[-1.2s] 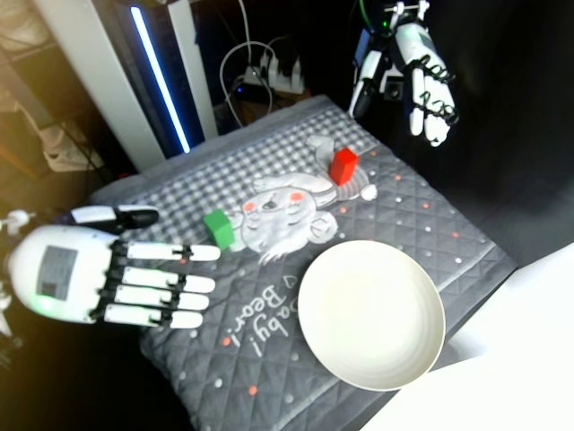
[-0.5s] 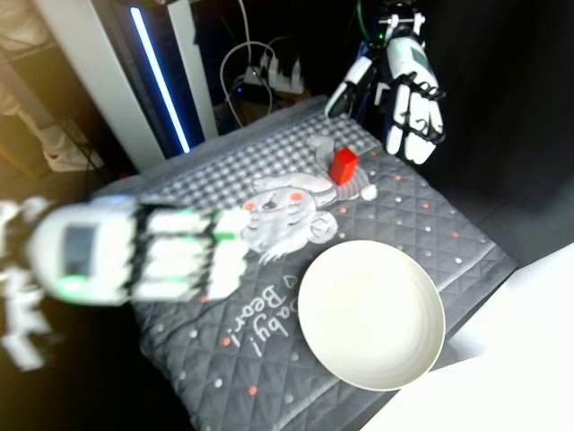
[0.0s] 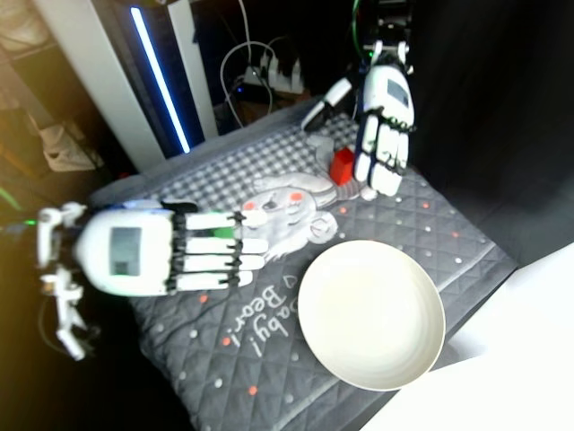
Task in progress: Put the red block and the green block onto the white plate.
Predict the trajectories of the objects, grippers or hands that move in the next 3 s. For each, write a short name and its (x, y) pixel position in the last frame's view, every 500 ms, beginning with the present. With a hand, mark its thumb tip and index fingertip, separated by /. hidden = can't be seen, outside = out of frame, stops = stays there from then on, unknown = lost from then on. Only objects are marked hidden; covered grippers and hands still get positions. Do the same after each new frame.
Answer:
red block: (343, 166) (343, 166) (343, 166) (340, 167) (354, 179) (386, 236) (398, 295)
green block: (219, 229) (219, 229) (219, 229) (218, 229) (253, 235) (327, 266) (357, 298)
left robot hand: (197, 207)/(266, 217) (207, 212)/(274, 230) (209, 220)/(266, 239) (207, 223)/(253, 238) (242, 231)/(285, 245) (316, 249)/(385, 273) (346, 262)/(448, 295)
right robot hand: (305, 128)/(361, 180) (319, 150)/(359, 201) (325, 156)/(345, 192) (324, 161)/(340, 189) (336, 174)/(354, 201) (353, 210)/(392, 247) (349, 242)/(410, 286)

